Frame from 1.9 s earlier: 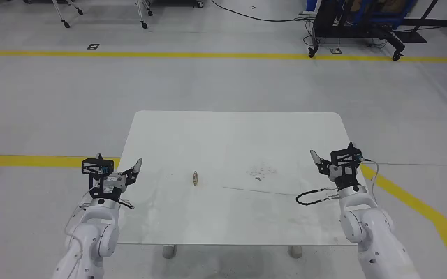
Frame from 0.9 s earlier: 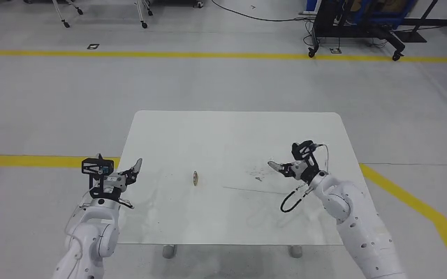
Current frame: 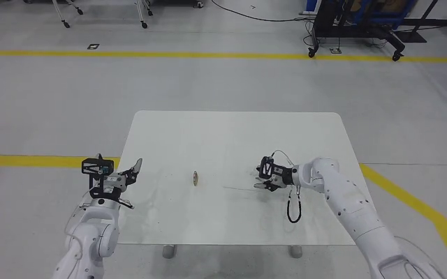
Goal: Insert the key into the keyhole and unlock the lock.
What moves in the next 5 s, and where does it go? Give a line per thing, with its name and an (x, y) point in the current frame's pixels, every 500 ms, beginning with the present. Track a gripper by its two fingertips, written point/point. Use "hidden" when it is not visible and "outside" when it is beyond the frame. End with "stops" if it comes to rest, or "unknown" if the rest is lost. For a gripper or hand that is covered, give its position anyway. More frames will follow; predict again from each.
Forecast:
small silver key: (259, 179) (259, 179) hidden hidden hidden hidden hidden hidden hidden (270, 142) (266, 139)
robot's left gripper: (101, 155)/(146, 161) (101, 155)/(146, 161) (101, 155)/(146, 161) (101, 155)/(146, 161) (194, 124)/(222, 154) (228, 138)/(243, 172) (228, 146)/(241, 179) (233, 151)/(246, 183) (218, 116)/(240, 146) (194, 118)/(225, 136) (193, 125)/(223, 140)
robot's right gripper: (254, 189)/(258, 169) (254, 181)/(255, 179) (253, 178)/(253, 178) (254, 178)/(254, 177) (254, 178)/(254, 177) (254, 178)/(254, 177) (254, 178)/(254, 177) (257, 168)/(257, 168) (270, 158)/(270, 158) (267, 140)/(267, 140) (267, 134)/(267, 134)

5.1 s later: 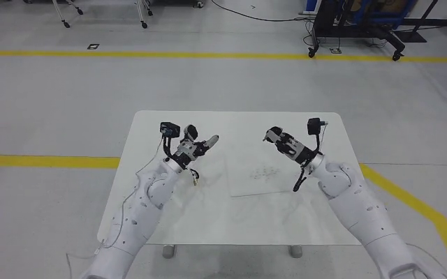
small silver key: (265, 139) (263, 134) (252, 146) (251, 146) hidden (254, 143) (254, 140) (252, 134) (252, 130) (253, 141) (253, 151)
robot's left gripper: (195, 128)/(220, 139) (221, 139)/(225, 134) (241, 138)/(246, 137) (248, 141)/(251, 140) (251, 142)/(253, 141) (254, 143)/(255, 143) (254, 142)/(254, 142) (253, 139)/(253, 139) (246, 130)/(246, 130) (249, 142)/(249, 142) (252, 154)/(252, 154)
robot's right gripper: (267, 131)/(267, 131) (265, 126)/(265, 126) (255, 137)/(255, 137) (253, 139)/(253, 139) (254, 138)/(254, 138) (255, 137)/(255, 137) (259, 135)/(259, 135) (260, 134)/(259, 135) (268, 135)/(261, 138) (256, 160)/(260, 148) (255, 153)/(254, 149)

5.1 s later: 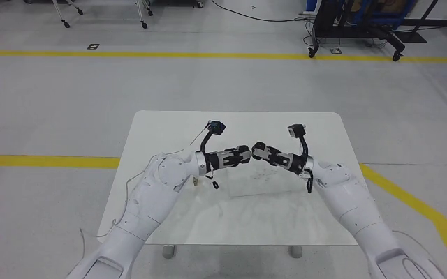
robot's left gripper: (252, 154)/(252, 154) (253, 153)/(253, 153) (251, 151)/(252, 151) (242, 147)/(255, 152) (222, 142)/(241, 156) (207, 145)/(233, 163) (184, 171)/(217, 187) (190, 177)/(208, 184) (187, 177)/(203, 184) (192, 175)/(203, 179) (199, 177)/(199, 177)

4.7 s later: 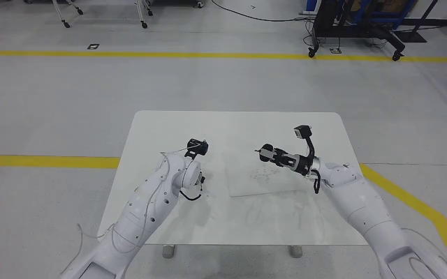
small silver key: (259, 151) (259, 151) (259, 151) (259, 151) (259, 151) (259, 151) (253, 146) (241, 138) (235, 133) (239, 133) (242, 133)
brass padlock: hidden hidden hidden (198, 179) (199, 178) (219, 164) (227, 156) (231, 153) (232, 150) (230, 143) (228, 137)
robot's left gripper: (196, 177)/(199, 178) (200, 176)/(201, 176) (199, 176)/(202, 177) (200, 175)/(201, 175) (200, 175)/(201, 175) (216, 161)/(216, 161) (227, 156)/(227, 157) (229, 156)/(229, 156) (232, 149)/(232, 149) (232, 147)/(232, 147) (227, 134)/(227, 134)
robot's right gripper: (259, 150)/(259, 150) (259, 150)/(259, 150) (259, 150)/(259, 150) (259, 150)/(259, 150) (259, 150)/(259, 150) (259, 150)/(259, 150) (254, 148)/(254, 148) (239, 132)/(239, 132) (232, 134)/(232, 134) (236, 133)/(236, 133) (245, 131)/(245, 131)

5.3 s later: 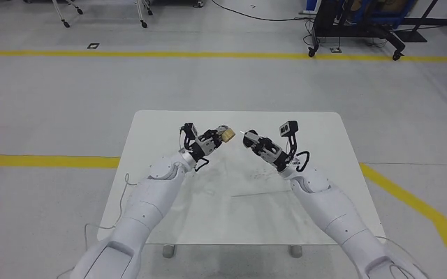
small silver key: (244, 133) (240, 134) (235, 135) (233, 135) (237, 132) (238, 133) (236, 136) stops
robot's right gripper: (245, 132)/(245, 133) (227, 139)/(227, 139) (235, 134)/(235, 134) stops

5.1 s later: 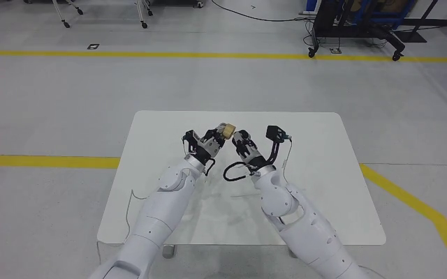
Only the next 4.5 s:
robot's right gripper: (236, 132)/(236, 132) (237, 130)/(237, 130) (236, 129)/(240, 131) (233, 127)/(244, 134) (232, 132)/(244, 140) (236, 137)/(236, 137) (233, 134)/(237, 136) (237, 135)/(240, 145) (243, 131)/(233, 149) (238, 136)/(234, 143)

